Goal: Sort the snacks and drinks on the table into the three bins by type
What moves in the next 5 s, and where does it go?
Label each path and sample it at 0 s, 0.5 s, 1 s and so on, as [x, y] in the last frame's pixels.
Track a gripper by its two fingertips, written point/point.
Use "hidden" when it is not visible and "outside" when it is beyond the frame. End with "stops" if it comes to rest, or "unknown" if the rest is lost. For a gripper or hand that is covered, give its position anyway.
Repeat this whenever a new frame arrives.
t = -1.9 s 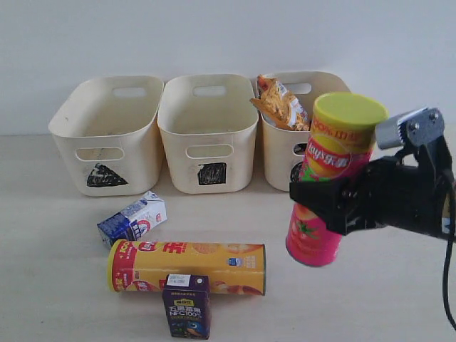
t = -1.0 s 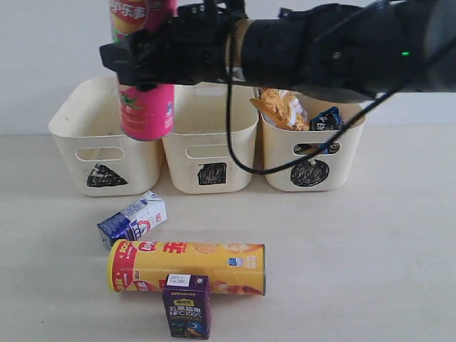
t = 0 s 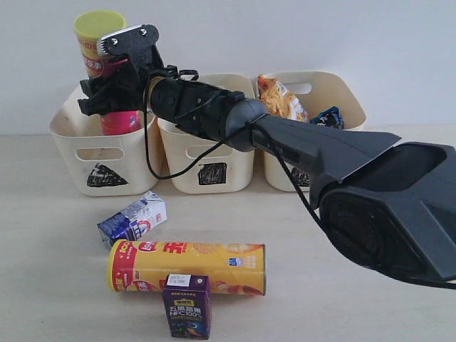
pink chips can: [110, 76] [115, 117] [118, 140] [120, 142] hidden [118, 142] stops
yellow chips can: [187, 267] [187, 267] [187, 267] [187, 267] [187, 267] [187, 267] [187, 267] [187, 267] [189, 266] [192, 223] [98, 109]
robot's right gripper: [89, 84]/[123, 71] [91, 88]/[130, 73] [90, 62]/[132, 50] [112, 84]/[112, 83] [121, 170]/[121, 169] [132, 211]/[133, 211] [117, 279]/[135, 221] [135, 299]/[146, 239] [153, 298]/[158, 261] [156, 252]/[159, 215] [56, 107]/[87, 73]

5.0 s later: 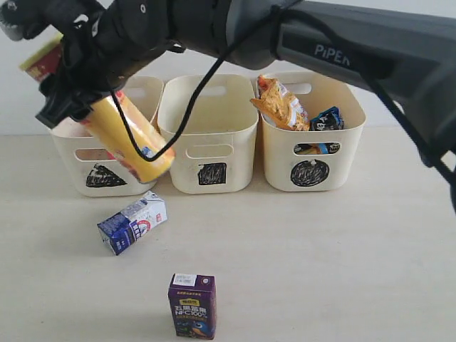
pink chips can: [118, 142] [118, 142] hidden hidden hidden hidden [98, 145] stops
yellow chips can: [98, 109] [80, 63] [83, 61] [99, 88] [116, 109] [130, 107] [130, 117] stops
robot's right gripper: [56, 107]/[87, 73] [20, 16]/outside [51, 43]/[89, 18] [77, 63]/[113, 43] [72, 69]/[118, 43] [55, 12]/outside [71, 64]/[74, 62] [114, 163]/[114, 163] [145, 231]/[156, 207] [175, 320]/[195, 256] [176, 341]/[195, 280]

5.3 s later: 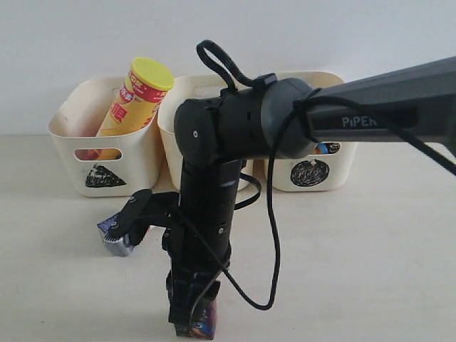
purple juice carton: [194, 306] [209, 193] [219, 103] [222, 78] [216, 96] [213, 133] [212, 155] [212, 155] [212, 155] [212, 155] hidden
robot's right gripper: [187, 325]/[196, 293] [204, 258]/[207, 239] [219, 83]/[232, 76] [220, 77]/[233, 71] [204, 101]/[219, 94] [193, 108]/[226, 92] [191, 128]/[209, 107] [93, 213]/[129, 165] [88, 246]/[126, 199] [108, 263]/[102, 209] [114, 255]/[97, 202]

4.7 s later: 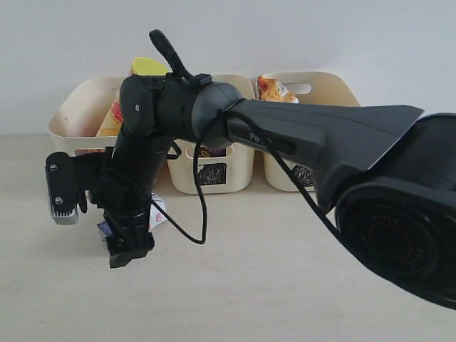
blue and white milk carton: [133, 222] [133, 222] [133, 222] [133, 222] [134, 221] [134, 210] [148, 172] [162, 133] [184, 100] [208, 93] [215, 106]
robot's right gripper: [115, 264]/[103, 211] [114, 254]/[98, 203] [121, 262]/[104, 213] [126, 260]/[108, 213] [127, 245]/[116, 217] [125, 231]/[118, 201] [129, 210]/[125, 178] [138, 167]/[137, 128] [171, 88]/[177, 50] [190, 98]/[202, 68] [192, 101]/[210, 77]

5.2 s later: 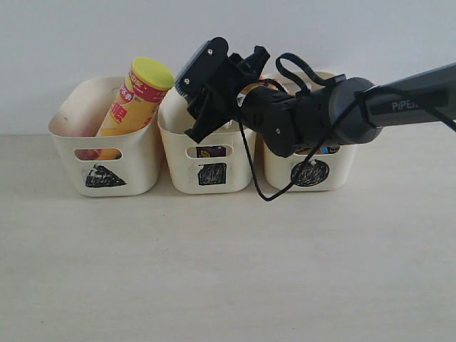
blue and white milk carton: [214, 107] [220, 117] [224, 125] [228, 131] [229, 134] stops
robot's right gripper: [189, 101]/[213, 70] [186, 100]/[218, 62] [211, 97]/[213, 95] [254, 148]/[254, 148] [393, 121]/[393, 121] outside outside outside outside outside outside

